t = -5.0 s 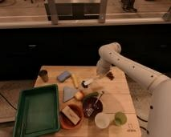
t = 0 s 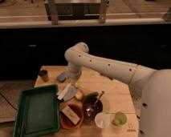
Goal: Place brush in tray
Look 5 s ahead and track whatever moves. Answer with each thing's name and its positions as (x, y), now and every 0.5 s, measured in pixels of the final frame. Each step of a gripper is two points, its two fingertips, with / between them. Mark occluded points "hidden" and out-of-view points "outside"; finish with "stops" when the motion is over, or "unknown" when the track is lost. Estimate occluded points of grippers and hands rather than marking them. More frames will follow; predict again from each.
white dish brush with black bristles: (66, 90) (64, 91) (62, 91) (61, 91) (59, 91) (57, 92) (55, 92) (53, 92) (51, 92) (49, 93) (47, 93)
robot's right gripper: (70, 86)/(69, 85) (64, 87)/(63, 87) (61, 88)/(60, 88) (56, 89)/(55, 89) (54, 90)/(53, 89) (53, 90)/(52, 90) (52, 90)/(51, 90) (51, 90)/(50, 90) stops

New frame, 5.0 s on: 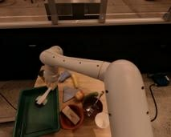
white dish brush with black bristles: (47, 93) (47, 93) (47, 94) (47, 95) (47, 95) (47, 96) (47, 96) (47, 97) (47, 98) stops
robot's right gripper: (50, 91)/(49, 90) (50, 91)/(49, 91) (50, 92)/(49, 91) (50, 92)/(49, 92) (50, 93)/(49, 92) (50, 94)/(49, 93) (50, 95)/(49, 94) (51, 97)/(49, 95) (53, 99)/(48, 96) (51, 99)/(47, 97) (50, 99)/(46, 97)

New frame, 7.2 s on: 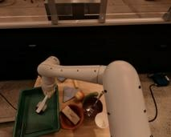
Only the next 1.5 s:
robot's right gripper: (49, 100)/(44, 96) (48, 99)/(44, 97) (51, 101)/(41, 95) (54, 102)/(39, 93)

